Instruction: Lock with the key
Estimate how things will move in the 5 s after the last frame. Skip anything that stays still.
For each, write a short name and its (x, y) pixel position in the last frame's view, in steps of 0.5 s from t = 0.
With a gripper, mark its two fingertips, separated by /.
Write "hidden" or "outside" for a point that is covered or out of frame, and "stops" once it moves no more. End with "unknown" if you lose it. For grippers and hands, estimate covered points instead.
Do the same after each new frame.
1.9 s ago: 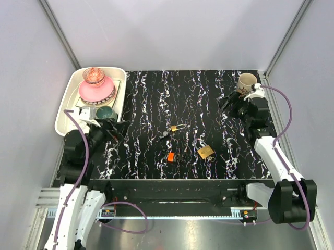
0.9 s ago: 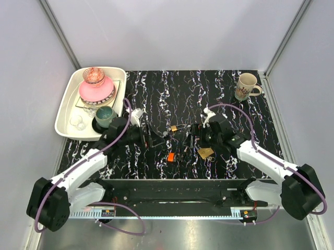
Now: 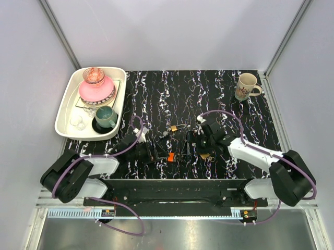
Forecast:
orange padlock: (170, 157) (170, 157) (171, 155) (171, 155) (170, 155) (171, 153) (168, 146) stops
black-headed keys of orange padlock: (180, 156) (179, 157) (177, 159) (177, 159) (176, 159) (174, 161) (168, 159) (163, 158) (161, 157) stops
robot's left gripper: (161, 159)/(169, 155) (165, 155)/(172, 151) (174, 139)/(181, 136) (165, 133)/(172, 131) (159, 163)/(165, 160) (168, 160)/(171, 158) (164, 150)/(171, 149) (150, 145)/(162, 143) (149, 158)/(157, 153) (156, 155)/(161, 149) (164, 151)/(167, 147)
robot's right gripper: (182, 153)/(196, 153) (177, 150)/(188, 150) (175, 151)/(183, 151) (175, 152)/(182, 152) (174, 154)/(179, 155) (173, 156)/(176, 157) (168, 153)/(170, 154) (160, 147)/(164, 149) (163, 138)/(168, 138) (165, 145)/(169, 145) (167, 145)/(169, 145)

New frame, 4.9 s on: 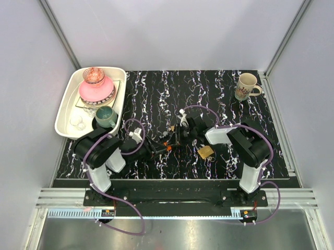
orange padlock: (167, 146) (166, 147) (166, 148) (167, 147) (157, 121) (154, 130) (152, 133) (151, 130) (150, 127) (151, 124) (151, 123)
black-headed keys of orange padlock: (161, 154) (160, 154) (163, 153) (167, 153) (163, 126) (162, 134) (160, 136) (159, 133) (158, 130) stops
robot's left gripper: (164, 151)/(167, 147) (164, 152)/(166, 149) (165, 150)/(167, 149) (165, 148)/(166, 147) (153, 119)/(156, 120) (150, 132)/(152, 134) (148, 132)/(150, 136) (147, 127)/(149, 131) (145, 124)/(148, 128) (146, 122)/(149, 125) (146, 122)/(149, 126)
robot's right gripper: (167, 145)/(169, 145) (167, 145)/(168, 145) (166, 153)/(166, 153) (165, 141)/(170, 140) (175, 132)/(186, 122) (168, 132)/(176, 125) (157, 127)/(161, 128) (155, 128)/(157, 132) (155, 127)/(155, 132) (157, 131)/(158, 133) (158, 132)/(159, 134)

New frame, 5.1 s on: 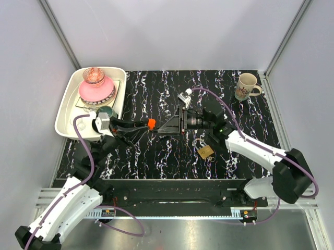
orange padlock: (150, 123) (151, 122) (153, 123) (152, 123) (152, 122) (155, 128) stops
robot's left gripper: (146, 122)/(149, 125) (147, 120)/(149, 124) (149, 121)/(151, 125) (148, 122)/(150, 126) (149, 122)/(151, 125) (151, 127)/(153, 130) stops
robot's right gripper: (158, 131)/(160, 133) (160, 133)/(162, 132) (158, 134)/(159, 133) (159, 134)/(160, 133) (160, 135)/(161, 133) (162, 131)/(162, 129) (169, 129)/(172, 123) (163, 131)/(166, 130) (167, 131)/(165, 135) (165, 133)/(164, 140) (162, 128)/(160, 138)

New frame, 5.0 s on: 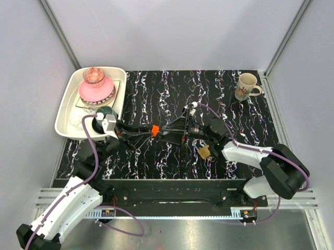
orange padlock: (154, 130) (153, 129) (154, 128) (154, 128) (153, 131) (153, 131) (151, 125) (150, 120) (153, 121) stops
black-headed keys of orange padlock: (161, 135) (160, 134) (160, 133) (161, 133) (161, 134) (161, 134) (159, 130) (158, 127) (160, 128) stops
robot's left gripper: (150, 128)/(152, 132) (149, 127)/(151, 130) (149, 127)/(152, 130) (150, 127)/(152, 130) (150, 130)/(152, 134) (150, 131)/(152, 134) (148, 128)/(150, 130) (146, 120)/(149, 122) (149, 121)/(151, 123) (151, 125)/(152, 128) (148, 122)/(150, 125)
robot's right gripper: (163, 128)/(160, 137) (162, 128)/(160, 137) (160, 130)/(157, 139) (159, 131)/(157, 135) (160, 135)/(160, 138) (161, 137)/(163, 138) (175, 134)/(182, 127) (169, 143)/(179, 131) (160, 146)/(166, 134) (160, 141)/(167, 131) (165, 137)/(169, 129)

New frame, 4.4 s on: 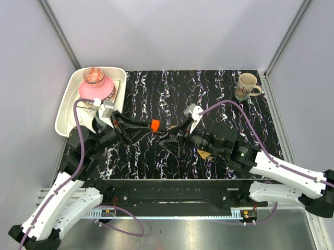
black-headed keys of orange padlock: (162, 132) (162, 130) (161, 128) (162, 128) (162, 128) (160, 130) (158, 133) (158, 131) (159, 126) (162, 124) (164, 123)
robot's right gripper: (160, 141)/(167, 131) (165, 135)/(170, 126) (159, 144)/(159, 137) (160, 136)/(163, 130) (162, 132)/(164, 127) (162, 130)/(162, 127) (166, 124)/(166, 127) (164, 117)/(163, 128) (159, 118)/(159, 131) (158, 119)/(157, 128) (157, 122)/(157, 124)

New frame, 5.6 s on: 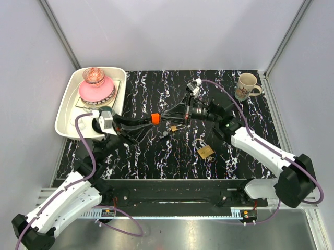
orange padlock: (154, 119) (158, 121) (162, 121) (163, 121) (163, 120) (163, 119) (162, 117) (161, 117) (159, 122) (160, 127) (160, 129)
black-headed keys of orange padlock: (164, 118) (168, 120) (171, 120) (173, 120) (173, 120) (173, 120) (172, 119) (171, 120) (169, 123) (170, 127) (171, 129)
robot's left gripper: (151, 119)/(153, 122) (155, 121)/(157, 124) (160, 121)/(160, 123) (161, 121)/(161, 123) (161, 121)/(162, 123) (162, 120)/(162, 122) (162, 118)/(163, 121) (162, 115)/(163, 118) (160, 122)/(161, 126) (162, 128)/(162, 133) (164, 128)/(164, 132)
robot's right gripper: (161, 116)/(161, 116) (168, 117)/(168, 117) (172, 118)/(172, 118) (173, 119)/(173, 119) (173, 120)/(173, 120) (173, 120)/(173, 120) (172, 120)/(172, 120) (170, 118)/(170, 118) (168, 124)/(168, 124) (167, 128)/(167, 128) (170, 128)/(170, 128)

